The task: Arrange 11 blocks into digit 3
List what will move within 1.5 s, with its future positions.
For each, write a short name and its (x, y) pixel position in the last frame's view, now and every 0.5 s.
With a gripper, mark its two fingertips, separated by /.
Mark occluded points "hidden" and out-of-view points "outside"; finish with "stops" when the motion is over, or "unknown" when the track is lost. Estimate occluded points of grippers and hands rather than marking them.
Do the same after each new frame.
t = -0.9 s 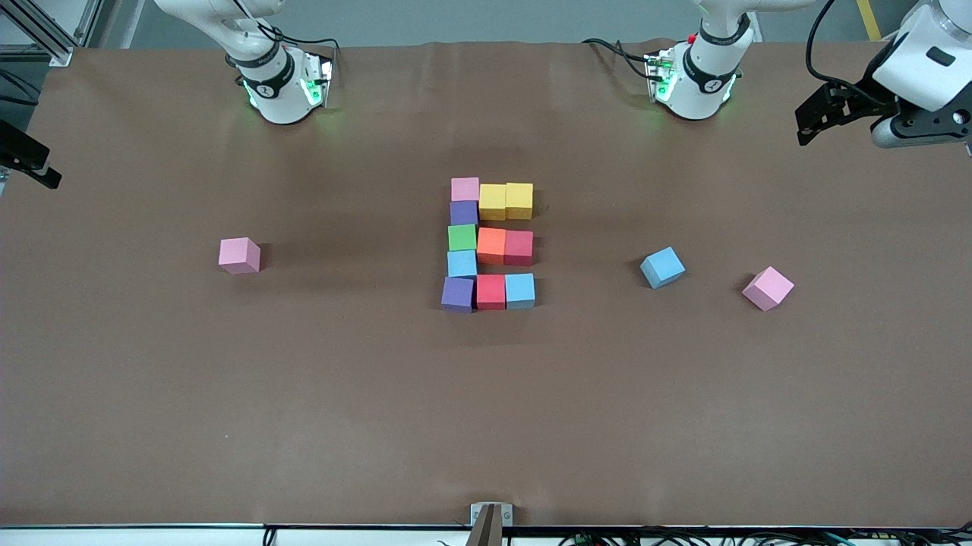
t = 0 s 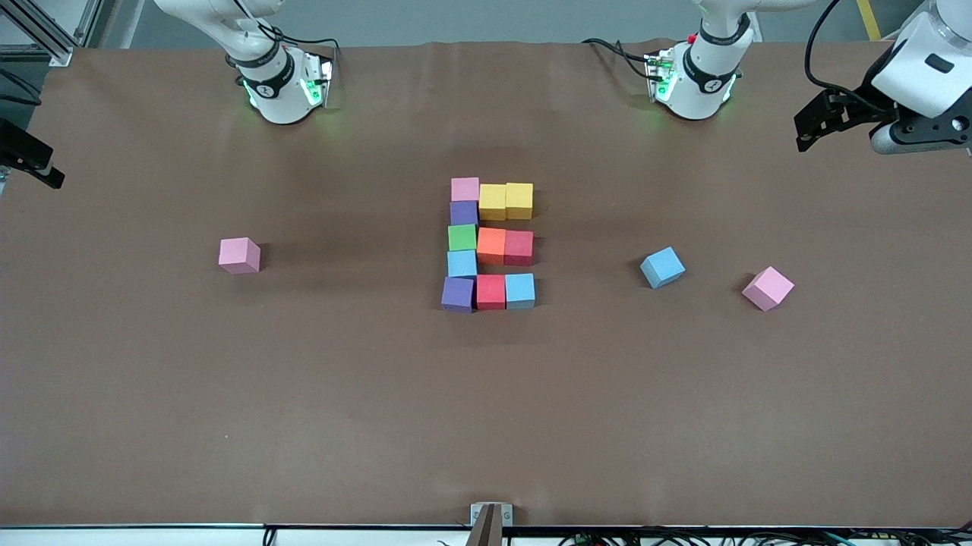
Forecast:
robot's right gripper: outside/(60, 183) (10, 170)/(77, 170) stops

